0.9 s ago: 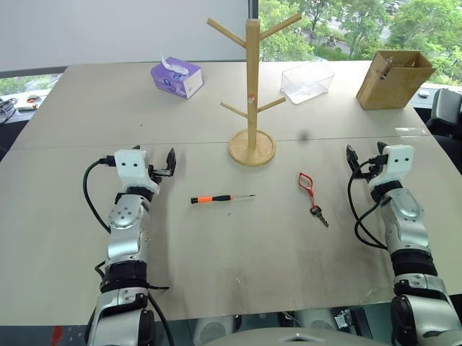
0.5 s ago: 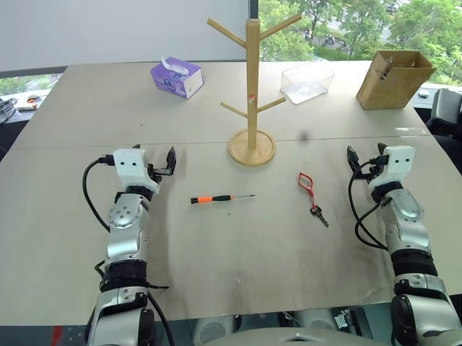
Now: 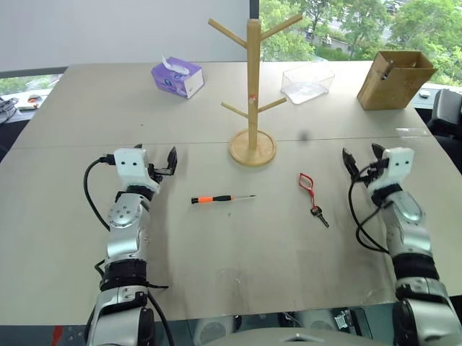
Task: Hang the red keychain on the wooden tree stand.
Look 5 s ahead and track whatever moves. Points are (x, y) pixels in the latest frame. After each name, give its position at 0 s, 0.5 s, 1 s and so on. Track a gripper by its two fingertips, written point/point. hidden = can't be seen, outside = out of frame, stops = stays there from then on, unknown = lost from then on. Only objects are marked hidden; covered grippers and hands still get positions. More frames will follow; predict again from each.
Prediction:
orange and black screwdriver: (221, 198) (221, 198) (221, 198) (221, 198) (221, 198) (221, 198) (221, 198) (195, 154) (123, 143) hidden (89, 156)
left gripper: (141, 144)/(175, 146) (174, 134)/(202, 146) (189, 154)/(207, 173) (204, 173)/(211, 201) (213, 186)/(213, 215) (216, 191)/(216, 209) (220, 196)/(220, 203) (194, 155)/(197, 159) (122, 147)/(128, 147) (91, 145)/(116, 139) (148, 138)/(178, 147)
right gripper: (344, 149)/(373, 143) (327, 270)/(326, 228) (323, 251)/(328, 214) (319, 231)/(329, 199) (316, 217)/(331, 189) (317, 216)/(332, 187) (317, 214)/(333, 186) (319, 223)/(329, 186) (312, 221)/(318, 183) (307, 218)/(314, 180) (311, 188)/(327, 164)

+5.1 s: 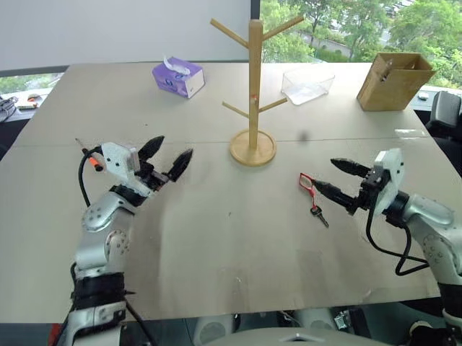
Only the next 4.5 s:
red keychain with key: (313, 198) (313, 198) (313, 198) (313, 198) (300, 158) (287, 117) (271, 96) (268, 101) (264, 107) (257, 111)
left gripper: (164, 136)/(193, 149) (209, 185)/(232, 210) (214, 200)/(234, 231) (218, 213)/(235, 247) (209, 177)/(229, 209) (199, 141)/(222, 171) (194, 122)/(218, 150) (195, 124)/(219, 152) (195, 126)/(219, 153) (177, 123)/(207, 137)
right gripper: (312, 181)/(331, 160) (308, 182)/(334, 175) (305, 193)/(326, 184) (303, 201)/(318, 192) (296, 163)/(306, 154) (288, 124)/(294, 116) (279, 101)/(282, 95) (271, 107)/(277, 99) (264, 113)/(272, 103) (284, 123)/(308, 106)

